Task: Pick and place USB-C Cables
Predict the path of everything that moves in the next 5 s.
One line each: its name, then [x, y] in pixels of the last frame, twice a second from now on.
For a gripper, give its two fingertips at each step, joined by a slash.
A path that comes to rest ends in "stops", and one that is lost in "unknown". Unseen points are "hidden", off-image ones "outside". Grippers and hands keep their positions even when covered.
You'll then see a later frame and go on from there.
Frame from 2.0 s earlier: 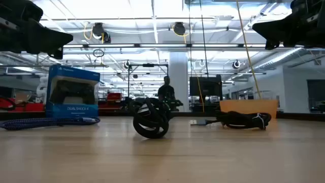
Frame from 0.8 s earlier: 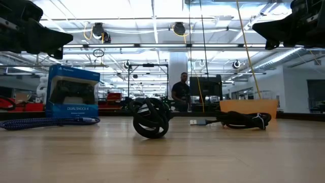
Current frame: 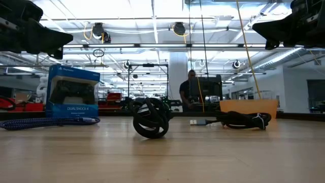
robot's left gripper: [72, 38]/[72, 38] [72, 38]/[72, 38] [72, 38]/[72, 38] [72, 38]/[72, 38] [72, 38]/[72, 38] [72, 40]/[72, 40] [71, 11]/[70, 11] outside outside outside outside
robot's right gripper: [254, 26]/[254, 26] [254, 26]/[254, 26] [254, 20]/[254, 20] outside outside outside outside outside outside outside outside

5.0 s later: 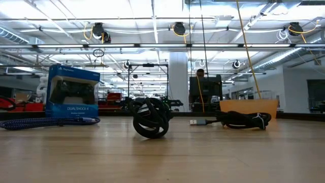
black coiled USB cable with white tie: [240, 120] [240, 120] [240, 120] [240, 120] [240, 120] [240, 120] [240, 120] [240, 120] [242, 114] [245, 84] [247, 58]
robot's left gripper: outside outside outside [138, 8]/[138, 8] [139, 8]/[139, 8] [138, 6]/[138, 6] stops
robot's right gripper: outside [238, 13]/[238, 13] [249, 26]/[249, 26] [243, 42]/[243, 42] [239, 61]/[239, 61] [243, 85]/[243, 85] [261, 114]/[252, 114] [265, 128]/[252, 126] [257, 128]/[255, 127] [255, 92]/[252, 93] [262, 43]/[260, 44]

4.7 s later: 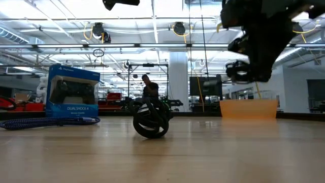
black coiled USB cable with white tie: [246, 72] [248, 49] [248, 32] [242, 41] [240, 51] [241, 61] [243, 69] [246, 79] [252, 91] [255, 96] [253, 105]
robot's left gripper: [139, 4]/[139, 4] [139, 4]/[139, 4] [140, 4]/[140, 3] outside outside outside outside outside outside outside outside
robot's right gripper: [258, 74]/[256, 74] [260, 29]/[258, 31] [257, 28]/[255, 29] [246, 40]/[246, 41] [241, 52]/[241, 52] [244, 64]/[244, 64] [241, 71]/[241, 71] [248, 83]/[249, 83] [245, 95]/[246, 95] [249, 100]/[250, 99] [247, 101]/[252, 100]

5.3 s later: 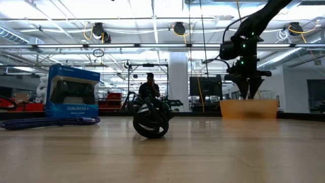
blue braided USB cable: [49, 123] [49, 123] [49, 123] [49, 123] [51, 121] [58, 114] [65, 107] [78, 95] [112, 66] [141, 47] [161, 41]
robot's left gripper: outside outside [118, 21]/[118, 21] [81, 78]/[83, 77] [64, 106]/[68, 108] [56, 121]/[59, 125] [63, 124]/[63, 125] [85, 97]/[85, 97] [115, 66]/[115, 66] [144, 50]/[144, 49] [168, 42]/[168, 41]
robot's right gripper: [244, 98]/[250, 96] [230, 74]/[236, 75] [227, 66]/[230, 69] [231, 63]/[233, 67] [229, 55]/[230, 60] [227, 50]/[227, 56] [222, 45]/[222, 51] [215, 36]/[214, 41] [212, 33]/[210, 38] [205, 27]/[204, 33] [179, 32]/[180, 38]

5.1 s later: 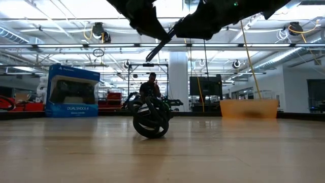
blue braided USB cable: [165, 40] [168, 36] [172, 31] [180, 28] [188, 25] [204, 20] [221, 19] [233, 32] [243, 57] [250, 70] [249, 79]
robot's left gripper: [169, 40]/[169, 40] [175, 32]/[175, 32] [174, 33]/[174, 33] [174, 33]/[174, 32] [167, 42]/[168, 39] [161, 49]/[162, 46] [161, 49]/[162, 46] [163, 48]/[164, 44] [164, 47]/[165, 44] [166, 44]/[167, 41] [166, 44]/[167, 40]
robot's right gripper: [175, 29]/[176, 34] [171, 24]/[173, 28] [173, 25]/[173, 26] [173, 24]/[173, 25] [182, 21]/[182, 21] [206, 17]/[206, 17] [220, 16]/[220, 16] [228, 30]/[228, 30] [244, 62]/[244, 62] [252, 74]/[252, 74] [249, 80]/[249, 80]

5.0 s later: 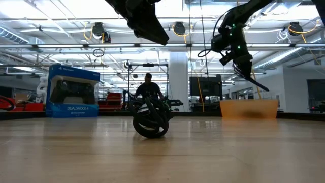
blue braided USB cable: [249, 78] [247, 90] [247, 99] [249, 104] [251, 109] stops
robot's left gripper: [166, 44]/[167, 40] [166, 44]/[167, 40] [166, 44]/[167, 40] [166, 44]/[167, 40] [166, 44]/[167, 40] [166, 43]/[167, 39] [166, 31]/[166, 24] [156, 29]/[155, 21] [140, 34]/[138, 29] outside outside
robot's right gripper: [250, 79]/[249, 79] [245, 90]/[245, 90] [243, 99]/[243, 99] [241, 100]/[241, 99] [232, 82]/[233, 81] [239, 45]/[240, 45] [246, 22]/[246, 26] [240, 40]/[238, 44] [224, 33]/[219, 42] [216, 8]/[211, 17] [213, 2]/[210, 8]

